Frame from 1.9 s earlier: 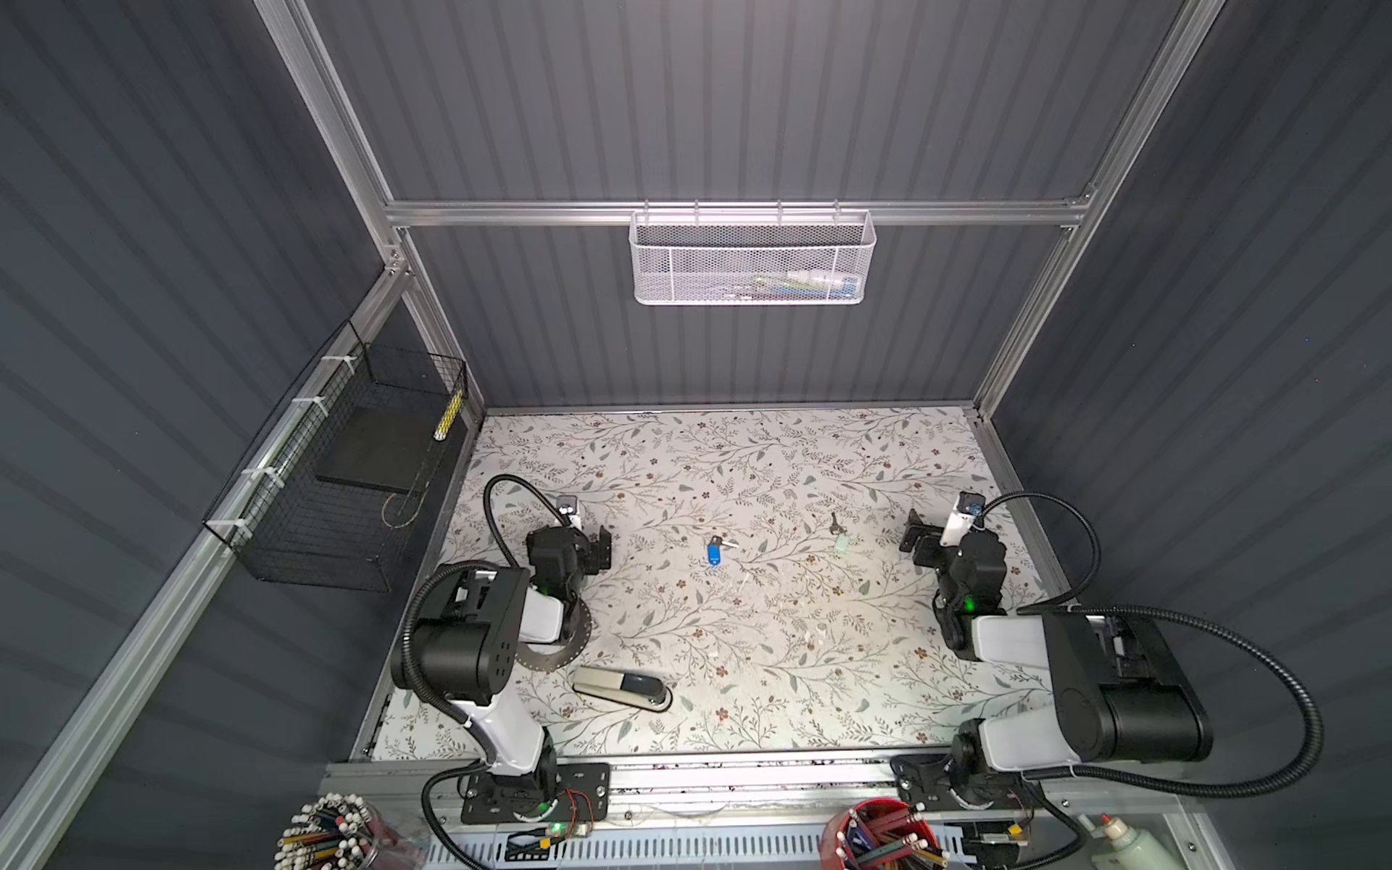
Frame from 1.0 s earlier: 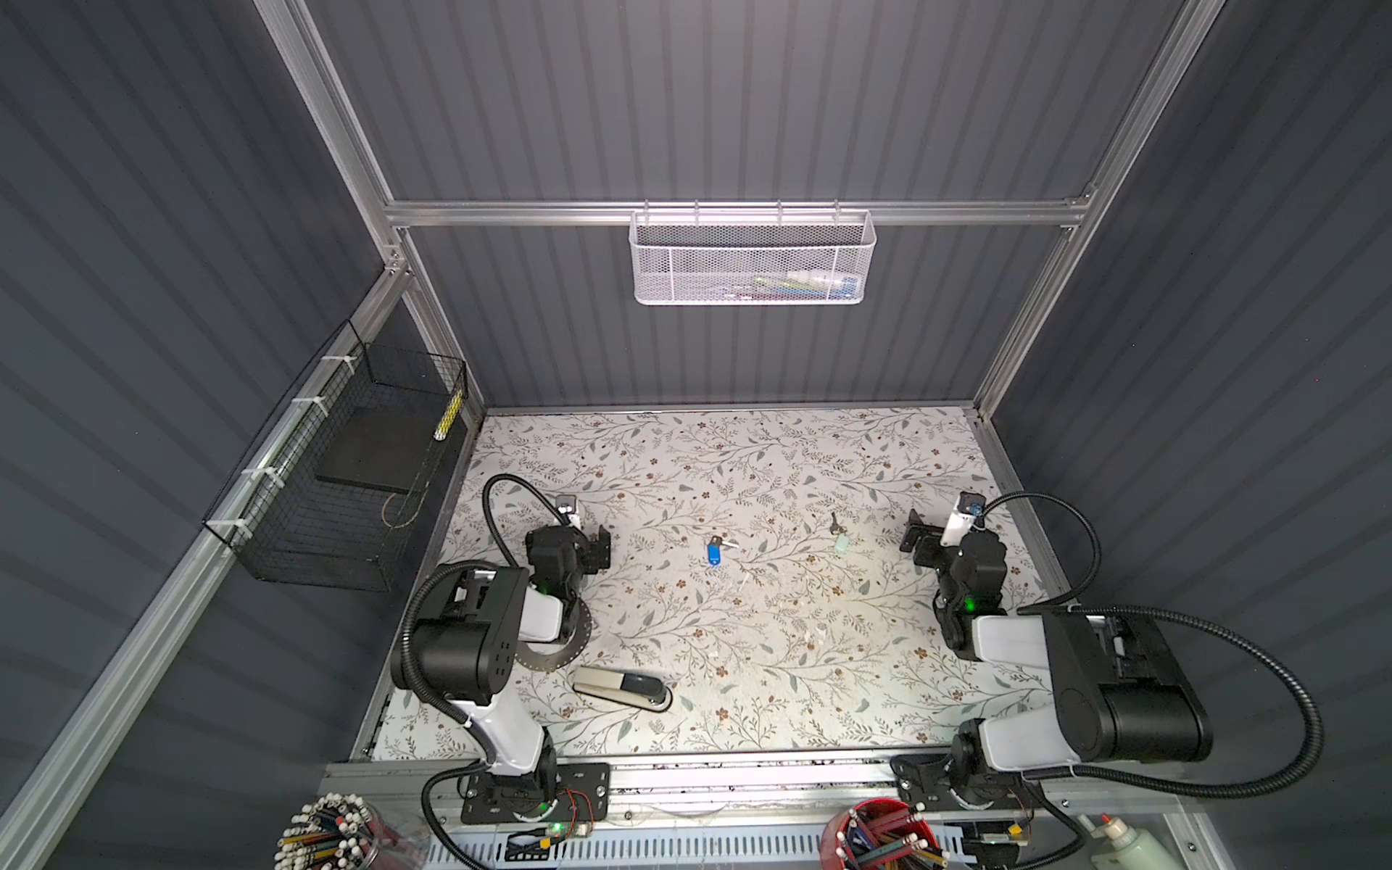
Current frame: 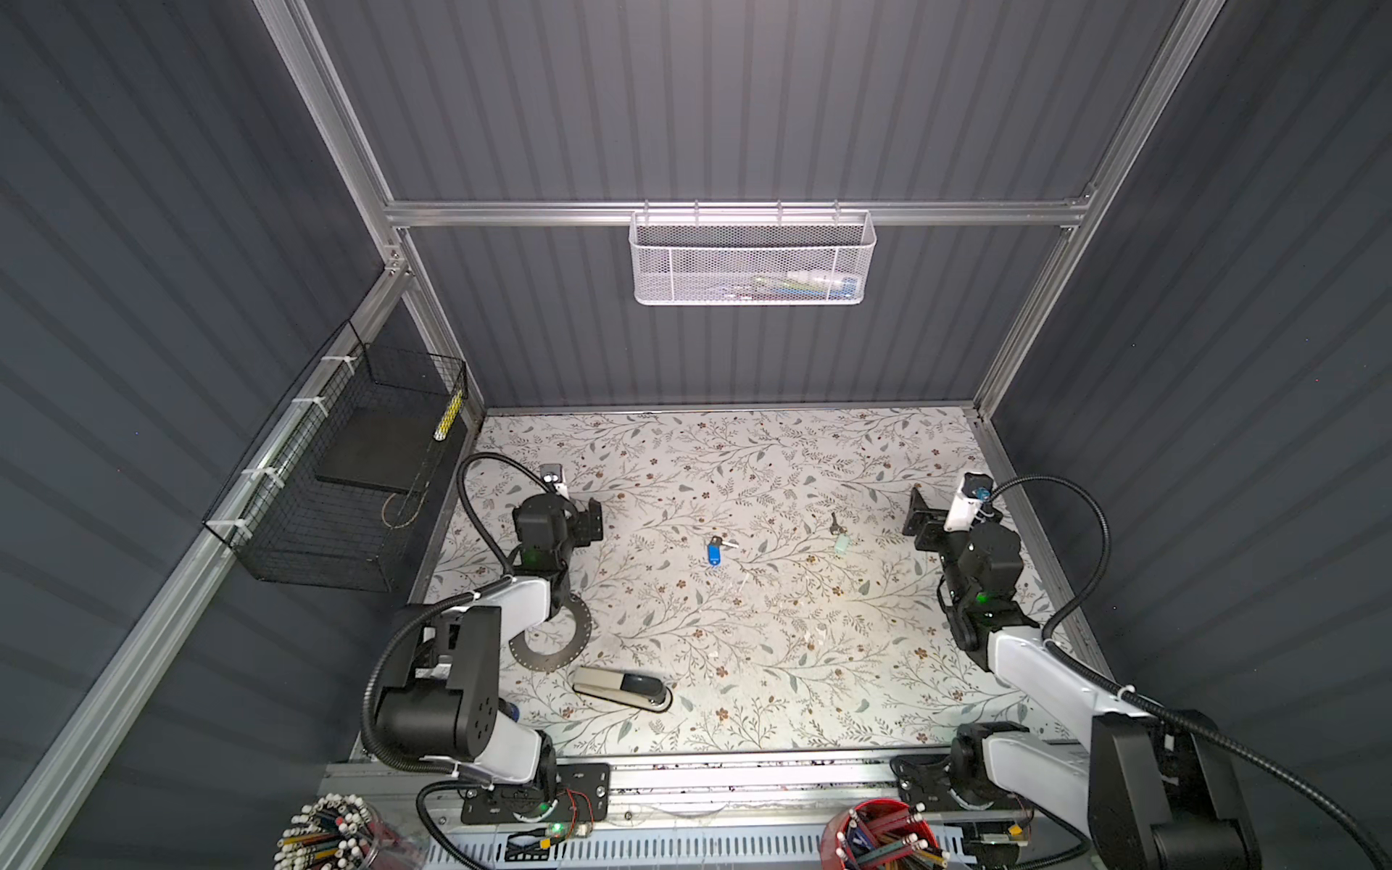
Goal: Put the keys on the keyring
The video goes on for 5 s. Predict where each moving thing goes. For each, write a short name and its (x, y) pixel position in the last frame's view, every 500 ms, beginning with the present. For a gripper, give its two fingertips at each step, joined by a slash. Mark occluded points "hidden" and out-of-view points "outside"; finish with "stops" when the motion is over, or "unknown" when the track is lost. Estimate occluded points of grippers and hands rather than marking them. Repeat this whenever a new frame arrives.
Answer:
large flat metal keyring: (550, 629) (550, 629) (550, 629) (550, 629) (550, 629) (550, 629) (550, 629) (594, 606) (640, 587) stops
robot's left gripper: (537, 504)/(589, 502) (576, 493)/(625, 492) (578, 558)/(629, 547) (576, 587)/(622, 574) (570, 609)/(616, 595) (568, 628)/(620, 612) (570, 626)/(622, 611) (619, 602)/(665, 585) (666, 582)/(711, 570) (615, 534)/(663, 523) (583, 549)/(628, 531)
robot's right gripper: (914, 491)/(966, 496) (819, 502)/(861, 484) (772, 556)/(811, 531) (733, 582)/(768, 552) (733, 580)/(772, 548) (735, 581)/(776, 548) (740, 579)/(783, 547) (742, 581)/(785, 549) (741, 590)/(778, 558) (704, 594)/(727, 567) (688, 600)/(719, 573)

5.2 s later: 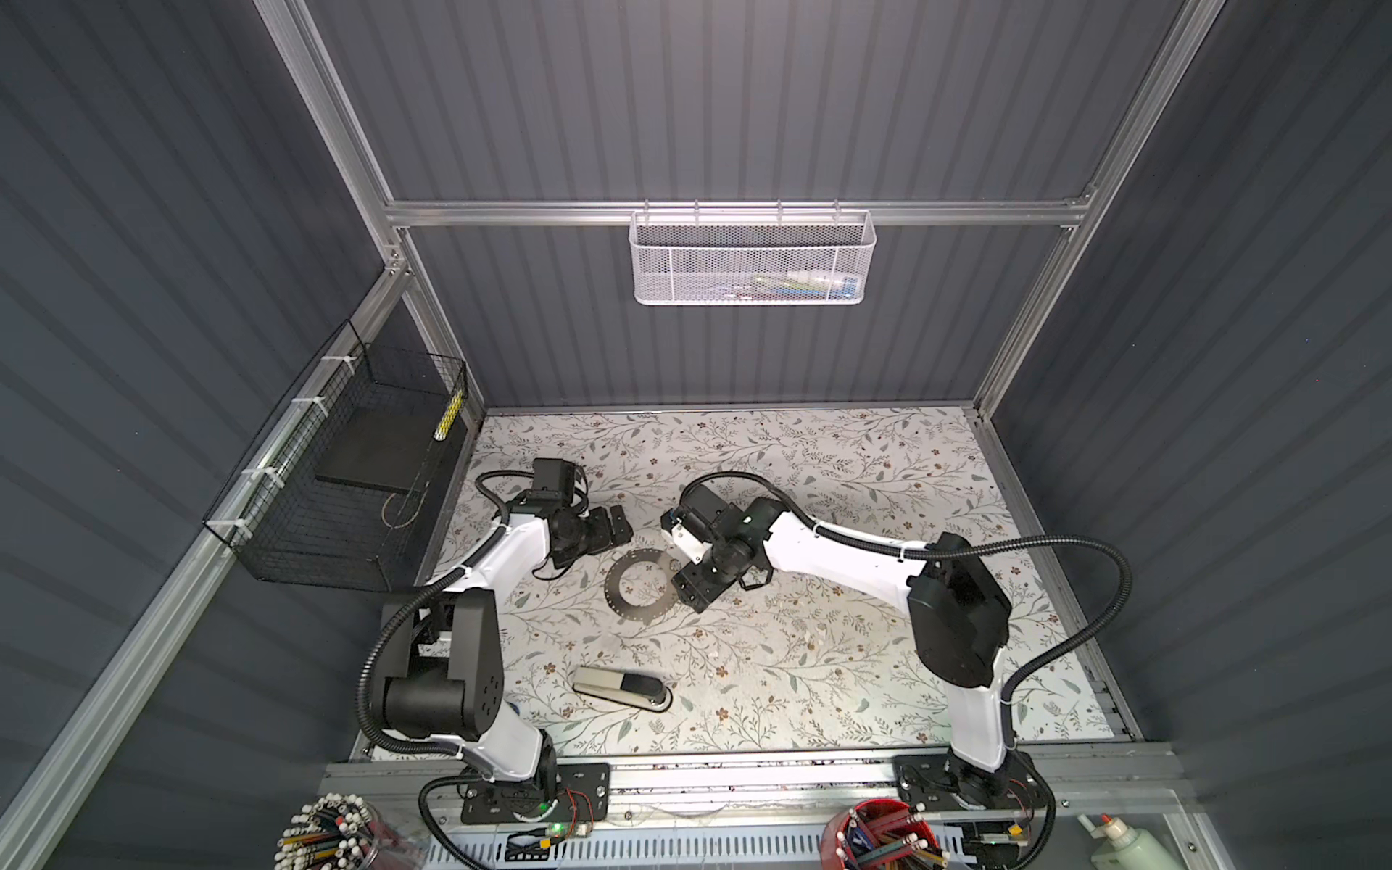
large flat metal keyring: (644, 585) (644, 585) (644, 585) (644, 585) (644, 585) (644, 585) (646, 585) (659, 588) (684, 594) (714, 601) (724, 607)
robot's left gripper: (584, 549)/(629, 532) (584, 554)/(629, 536) (584, 554)/(629, 536) (584, 554)/(629, 536) (583, 554)/(628, 535) (583, 554)/(628, 535) (583, 549)/(628, 531) (583, 545)/(628, 528) (596, 518)/(639, 515) (647, 535)/(673, 561) (697, 565)/(702, 588)
robot's right gripper: (682, 601)/(712, 573) (673, 607)/(694, 584) (674, 609)/(689, 592) (677, 609)/(690, 594) (679, 609)/(688, 600) (681, 607)/(686, 602) (685, 608)/(686, 606) (694, 608)/(695, 606) (713, 577)/(714, 576) (728, 579)/(728, 578) (741, 586)/(742, 584)

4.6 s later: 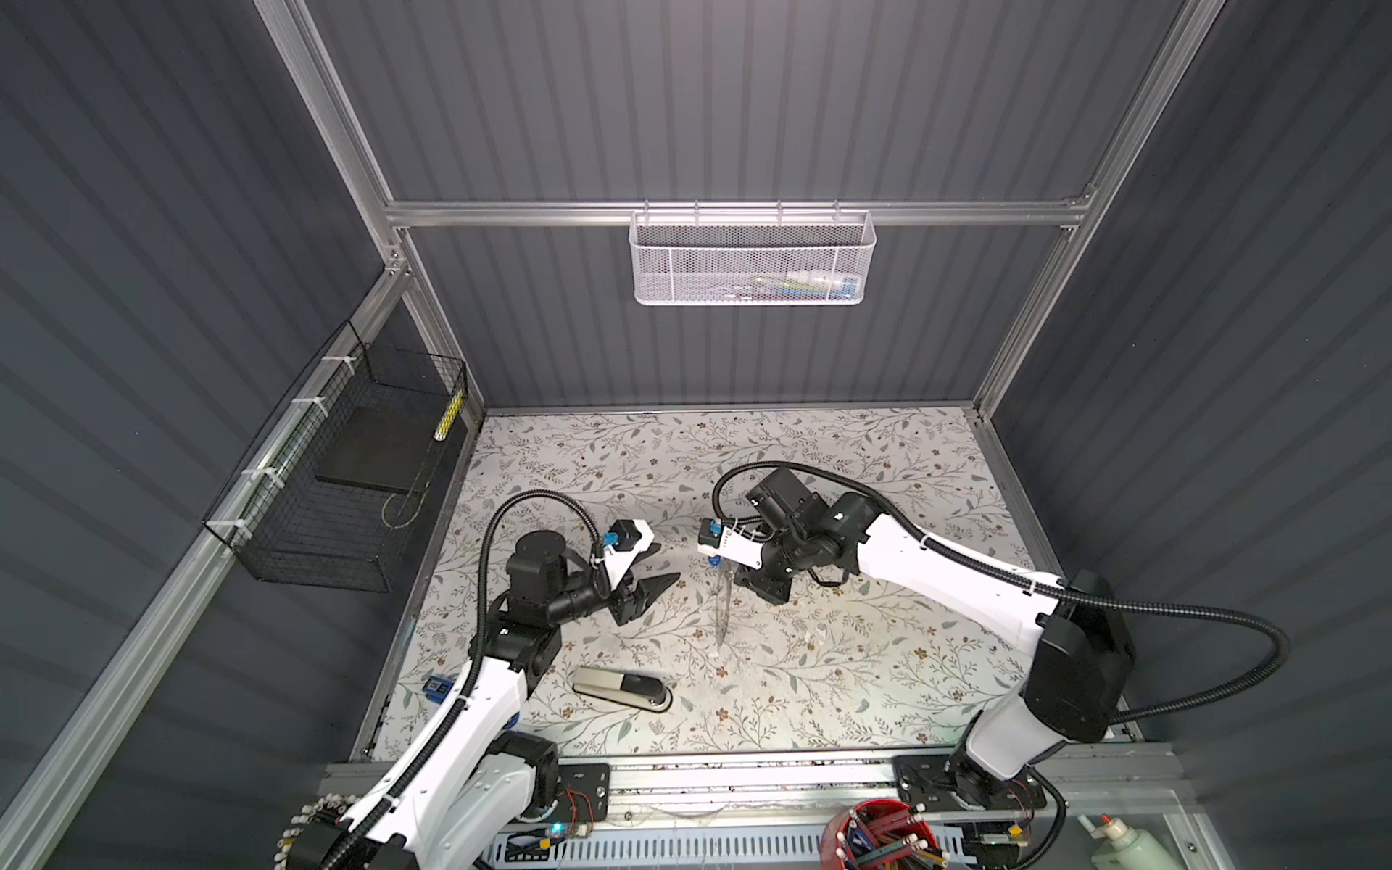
large flat metal keyring: (722, 602) (724, 608) (727, 611) (732, 613) (733, 615) (739, 614) (746, 613) (741, 616) stops
robot's left gripper: (661, 547)/(678, 574) (706, 571)/(710, 595) (721, 577)/(724, 600) (725, 571)/(728, 592) (730, 585)/(730, 589) (736, 588)/(736, 588) (745, 579)/(745, 579) (745, 585)/(745, 585) (743, 591)/(743, 591) stops
robot's right gripper: (737, 583)/(737, 581) (739, 587)/(740, 585) (737, 590)/(737, 588) (735, 593)/(735, 591) (735, 593)/(735, 587) (768, 600)/(778, 566) (761, 603)/(768, 580) (757, 601)/(759, 590) stops

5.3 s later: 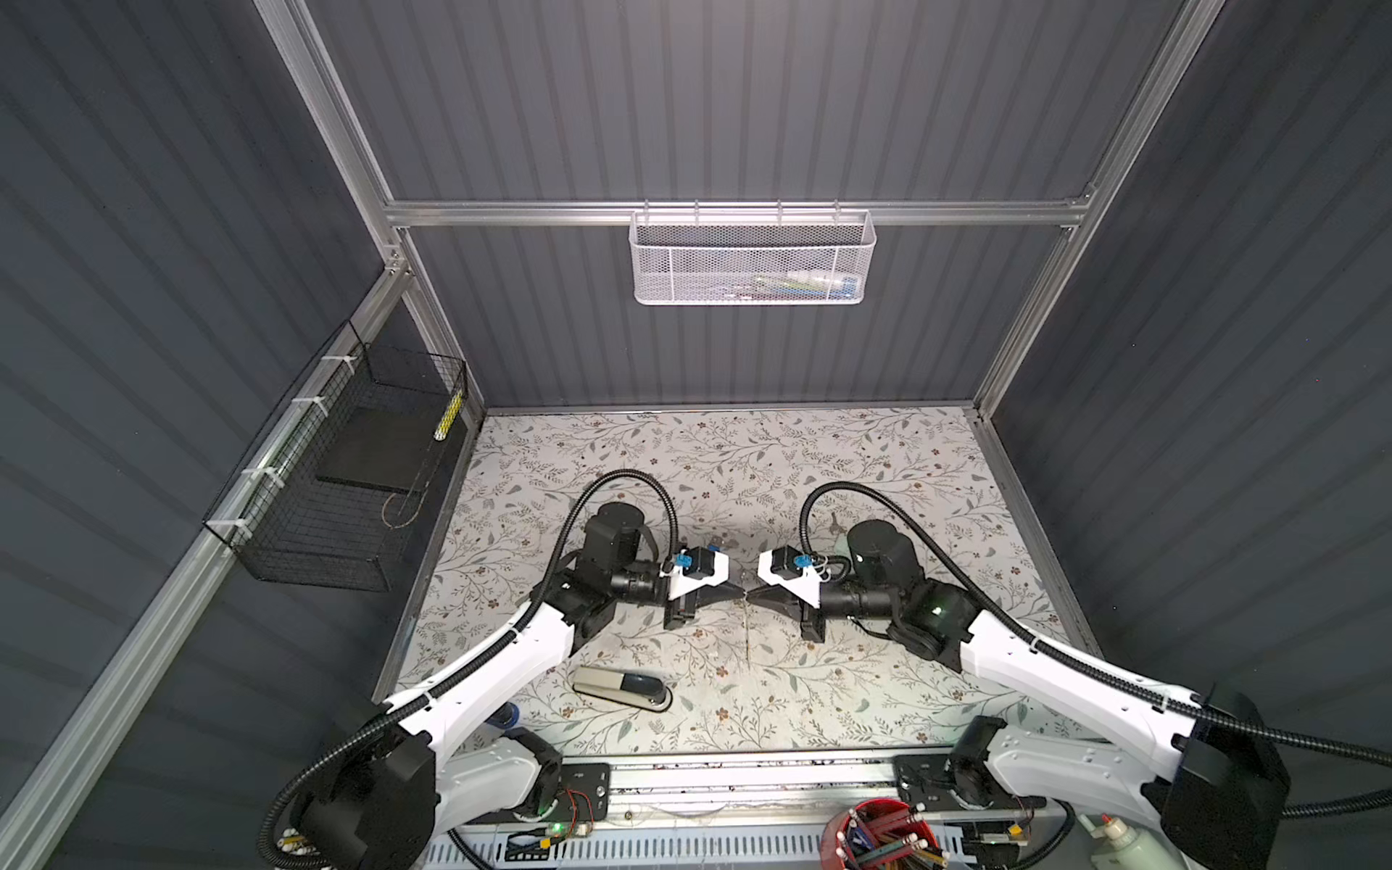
robot's left gripper: (744, 594)/(744, 595) (723, 566)/(726, 584) (723, 579)/(726, 596) (726, 587)/(728, 601) (731, 597)/(731, 601) (735, 582)/(735, 582) (739, 591)/(739, 592) (744, 598)/(744, 599) (745, 599)/(745, 599) (725, 569)/(730, 582) (729, 581)/(734, 598)

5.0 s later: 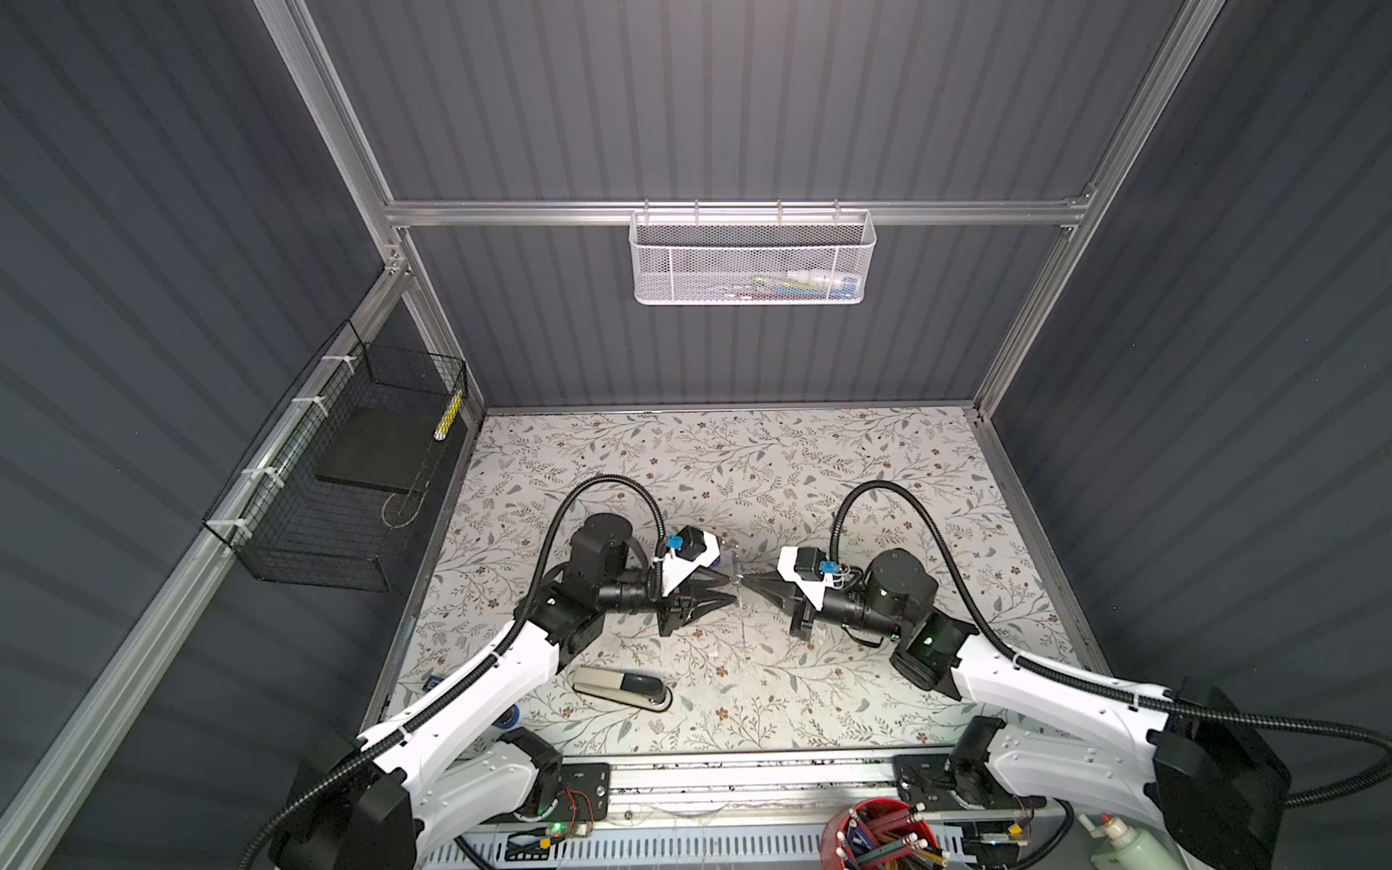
robot's right gripper: (743, 581)/(743, 581) (739, 585)/(739, 584) (737, 584)/(738, 579) (755, 584)/(765, 562) (750, 588)/(756, 574) (746, 594)/(753, 579) (755, 605)/(760, 591) (748, 603)/(754, 589) (747, 599)/(749, 595) (747, 602)/(747, 602) (750, 607)/(750, 606)

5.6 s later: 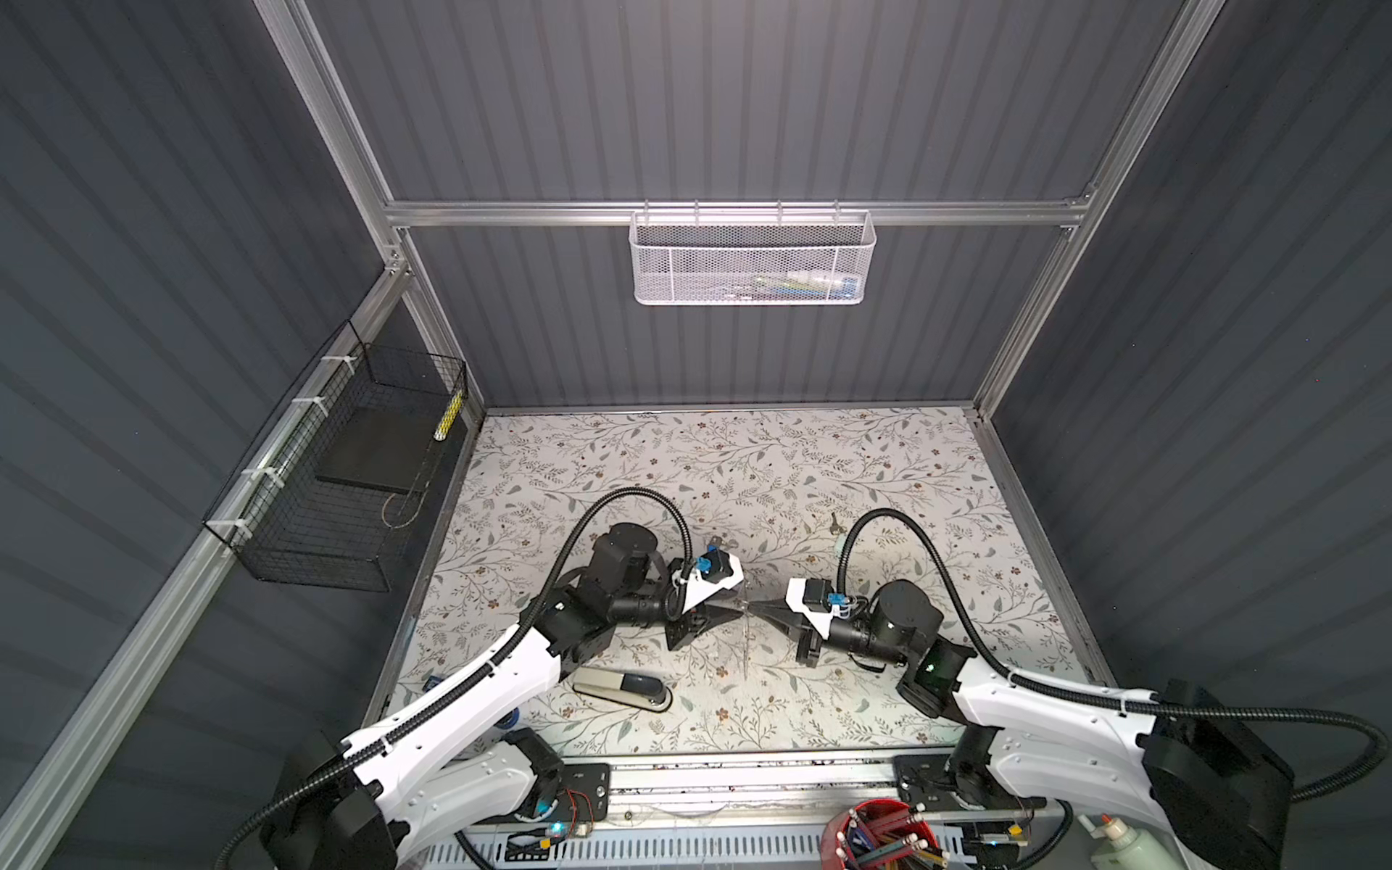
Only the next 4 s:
large flat metal keyring: (746, 637) (745, 637) (751, 634) (752, 635) (751, 639) (753, 642) (767, 633) (782, 624) (796, 616)
robot's left gripper: (737, 596)/(741, 614) (743, 611)/(743, 611) (749, 607)/(749, 608) (753, 611)/(753, 612) (751, 616)/(751, 616) (751, 617)/(751, 619) (727, 553)/(743, 590) (672, 512)/(712, 535) (671, 524)/(705, 534)
robot's right gripper: (749, 607)/(749, 607) (747, 613)/(748, 605) (758, 619)/(763, 600) (755, 618)/(758, 606) (754, 620)/(757, 609) (753, 621)/(754, 618) (773, 604)/(773, 604) (796, 602)/(796, 602) (810, 590)/(812, 587)

